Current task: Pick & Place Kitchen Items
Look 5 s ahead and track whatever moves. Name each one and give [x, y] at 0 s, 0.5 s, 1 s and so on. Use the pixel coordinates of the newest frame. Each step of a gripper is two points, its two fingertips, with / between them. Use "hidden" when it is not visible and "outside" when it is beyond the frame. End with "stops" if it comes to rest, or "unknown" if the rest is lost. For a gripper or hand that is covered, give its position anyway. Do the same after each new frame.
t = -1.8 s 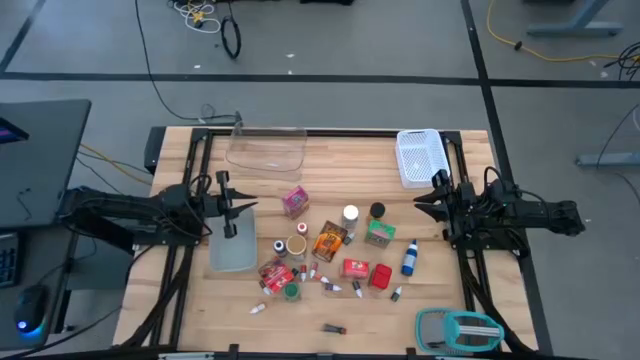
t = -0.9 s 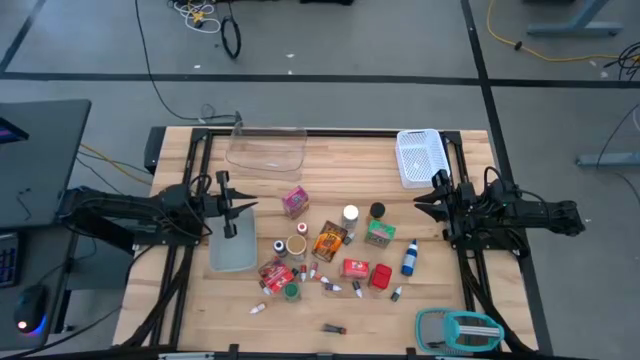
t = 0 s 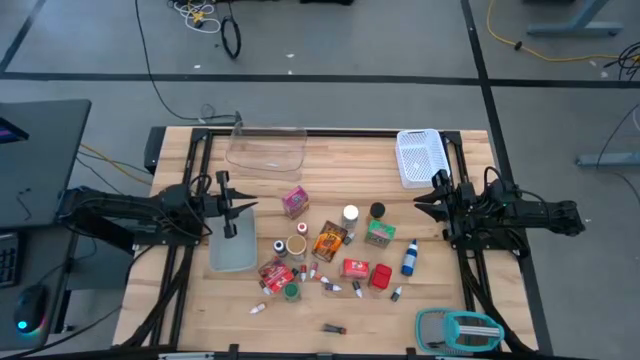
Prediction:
robot's left gripper: [257, 198]/[258, 202] [257, 198]/[258, 202] [257, 198]/[258, 202] [257, 198]/[258, 202] [257, 198]/[258, 202] [257, 202]/[257, 207] [253, 192]/[254, 197] [270, 175]/[273, 188] [289, 188]/[295, 201] [295, 191]/[301, 203] [299, 190]/[305, 203]
robot's right gripper: [414, 204]/[413, 199] [414, 204]/[413, 199] [414, 204]/[413, 199] [414, 204]/[413, 199] [414, 204]/[413, 199] [414, 204]/[413, 199] [414, 204]/[413, 199] [415, 201]/[414, 196] [425, 170]/[427, 165] [421, 165]/[426, 157] [407, 174]/[415, 159]

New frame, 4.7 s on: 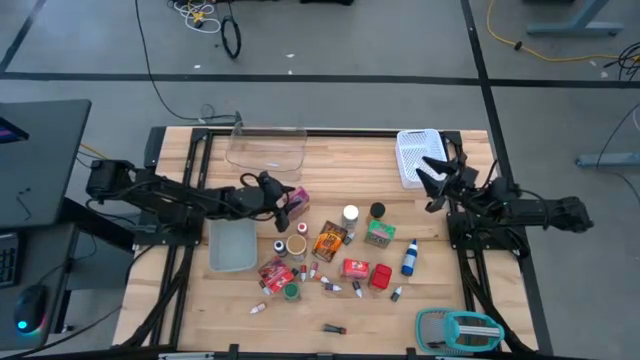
pink packet: [296, 202] [296, 202] [296, 202] [296, 202] [295, 202] [295, 200] [266, 196] [257, 200] [247, 203] [238, 207] [232, 206]
robot's left gripper: [295, 190]/[301, 202] [297, 188]/[303, 202] [292, 185]/[301, 202] [294, 186]/[303, 204] [291, 189]/[299, 204] [293, 190]/[297, 197] [261, 185]/[263, 194] [241, 201]/[240, 210] [233, 206]/[236, 214] [238, 199]/[243, 207] [242, 186]/[250, 201]
robot's right gripper: [415, 169]/[422, 157] [403, 179]/[410, 163] [402, 179]/[409, 164] [403, 178]/[410, 163] stops

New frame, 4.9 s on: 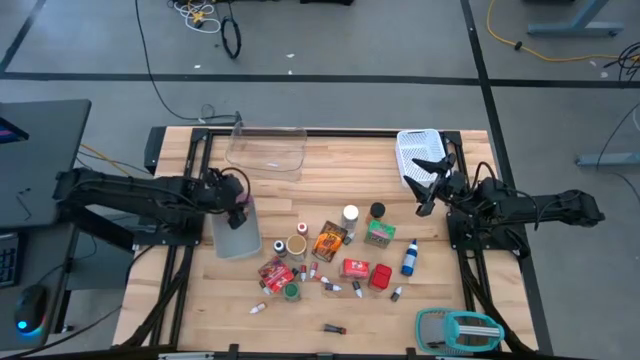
green packet: [380, 234] [380, 234] [380, 234] [380, 234] [380, 234] [380, 234] [379, 233] [377, 230] [374, 227] [360, 226] [341, 224]
robot's left gripper: [241, 189]/[249, 202] [258, 176]/[264, 193] [287, 198]/[289, 214] [310, 206]/[310, 223] [315, 204]/[316, 222] [315, 204]/[315, 221] [315, 204]/[316, 221] [315, 204]/[316, 221] [315, 204]/[315, 221] [315, 203]/[316, 221] [320, 200]/[321, 218]
robot's right gripper: [403, 176]/[412, 159] [403, 176]/[412, 159] [402, 183]/[408, 165] [395, 192]/[398, 175] [383, 212]/[382, 195] [381, 231]/[378, 213] [388, 234]/[388, 218] [387, 225]/[388, 217] [382, 224]/[382, 223] [375, 226]/[375, 225] [352, 224]/[351, 223]

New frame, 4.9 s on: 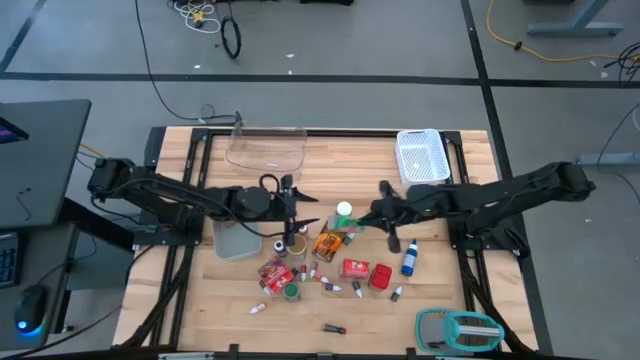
green packet: [346, 224] [323, 224] [320, 224] [319, 222] [321, 219] [296, 206] [266, 204] [251, 215] [246, 221] [244, 222] [241, 223]
robot's left gripper: [318, 201]/[319, 219] [321, 207]/[320, 226] [316, 212]/[316, 226] [315, 221]/[315, 222] [314, 218]/[314, 219] [292, 202]/[292, 202] [257, 197]/[257, 197] [248, 211]/[248, 211] [242, 220]/[242, 220] [240, 217]/[241, 217] [240, 214]/[242, 216]
robot's right gripper: [357, 222]/[357, 221] [330, 223]/[330, 223] [327, 225]/[327, 224] [326, 223]/[326, 222] [324, 226]/[324, 217] [321, 216]/[322, 200] stops

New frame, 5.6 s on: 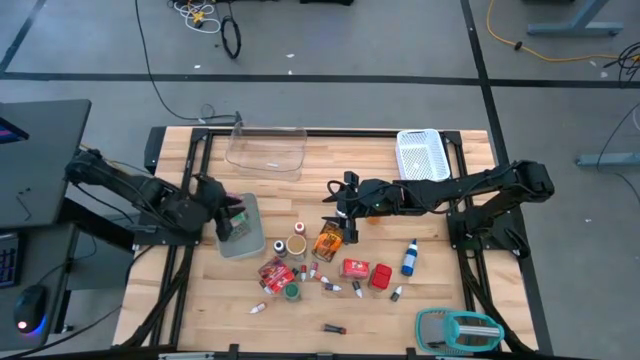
pink packet: [228, 206] [228, 206] [228, 206] [228, 206] [228, 206] [228, 206] [227, 206] [223, 201] [224, 202] [221, 196] [220, 193]
green packet: [236, 224] [234, 224] [234, 224] [234, 224] [234, 224] [234, 224] [234, 224] [231, 219] [232, 220] [229, 213] [228, 210]
red packet: [276, 274] [276, 274] [276, 274] [276, 274] [275, 275] [275, 273] [273, 268] [266, 257] [265, 256] [261, 251] [259, 249]
grey plastic tray: [239, 226] [239, 226] [239, 226] [239, 226] [239, 226] [239, 226] [239, 225] [236, 220] [235, 219] [234, 214] [233, 211]
robot's left gripper: [242, 201]/[246, 208] [262, 214]/[263, 223] [282, 249]/[282, 258] [284, 268]/[285, 278] [277, 266]/[278, 276] [281, 278]/[282, 287] [284, 284]/[285, 293] [282, 274]/[284, 283] [279, 271]/[281, 280] [271, 266]/[272, 273] [270, 268]/[270, 268]

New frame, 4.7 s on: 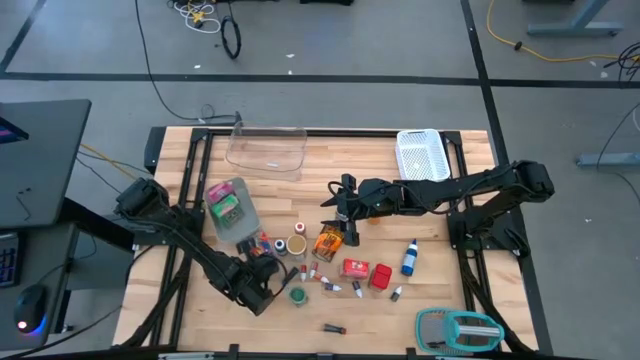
red packet: [259, 248] [257, 247] [246, 230] [243, 225] [239, 224] [238, 223] [238, 221] [240, 223] [238, 229] [233, 231] [231, 231]
robot's left gripper: [268, 267]/[269, 267] [269, 265]/[269, 265] [256, 245]/[256, 245] [256, 239]/[256, 239] [247, 236]/[247, 236] [246, 229]/[246, 229] [241, 220]/[241, 220] [244, 224]/[244, 224] [240, 222]/[241, 223] [237, 215]/[241, 220] [257, 204]/[260, 211]

